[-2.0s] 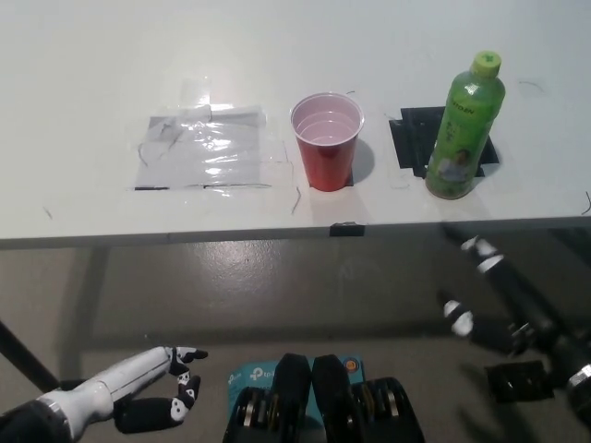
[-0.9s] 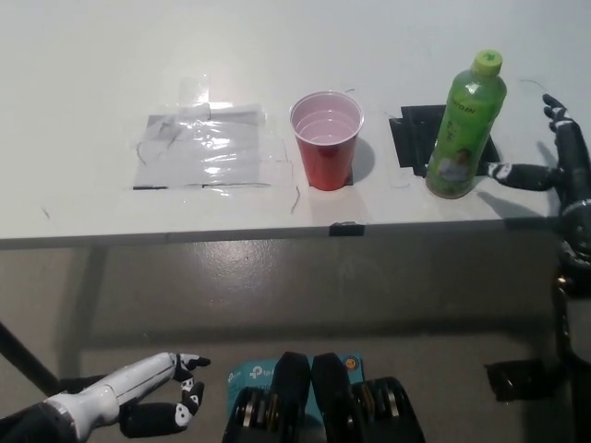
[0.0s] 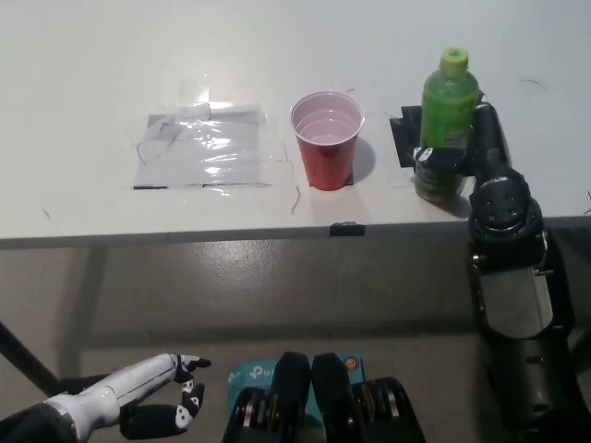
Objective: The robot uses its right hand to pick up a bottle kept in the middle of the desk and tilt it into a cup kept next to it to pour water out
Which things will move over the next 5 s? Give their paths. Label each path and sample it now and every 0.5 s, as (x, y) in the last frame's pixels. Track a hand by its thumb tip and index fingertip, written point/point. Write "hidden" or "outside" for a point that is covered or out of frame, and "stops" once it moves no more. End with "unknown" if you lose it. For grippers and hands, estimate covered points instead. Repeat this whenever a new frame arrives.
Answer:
green tea bottle: (447, 127) (461, 125) (454, 122) (457, 102) (439, 95) (408, 87) (392, 58) (384, 42) (392, 33) (406, 102) (399, 86)
left robot hand: (200, 385)/(211, 363) (200, 385)/(210, 363) (203, 386)/(212, 364) (204, 393)/(214, 371) (204, 396)/(213, 375) (202, 398)/(211, 377) (201, 399)/(211, 378) (201, 400)/(211, 379) (201, 400)/(211, 379) (201, 401)/(211, 381) (200, 406)/(210, 386)
right robot hand: (415, 154)/(469, 92) (430, 145)/(471, 113) (423, 139)/(466, 116) (442, 133)/(471, 88) (446, 128)/(449, 72) (432, 116)/(416, 61) (428, 76)/(402, 27) (422, 39)/(384, 6) (425, 14)/(386, 0) (427, 88)/(389, 78) (420, 74)/(383, 60)

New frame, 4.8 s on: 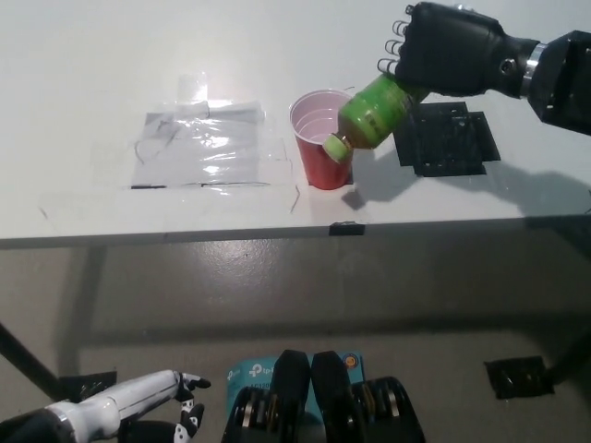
green tea bottle: (396, 92) (403, 76) (402, 64) (410, 69) (425, 95) (407, 123) (388, 113) (405, 121) (411, 126) (416, 117) (416, 109)
left robot hand: (200, 405)/(211, 385) (200, 407)/(210, 387) (201, 413)/(210, 392) (202, 421)/(211, 401) (201, 430)/(211, 410) (202, 438)/(211, 418) (203, 440)/(213, 419) (204, 440)/(214, 420) (204, 440)/(214, 419) (203, 432)/(213, 411) (202, 424)/(212, 402)
right robot hand: (417, 78)/(380, 67) (425, 67)/(389, 49) (430, 66)/(397, 36) (438, 89)/(415, 41) (431, 125)/(433, 72) (386, 150)/(420, 109) (359, 135)/(404, 108) (379, 140)/(421, 112) (388, 147)/(426, 112) (386, 153)/(438, 91) (382, 151)/(447, 75)

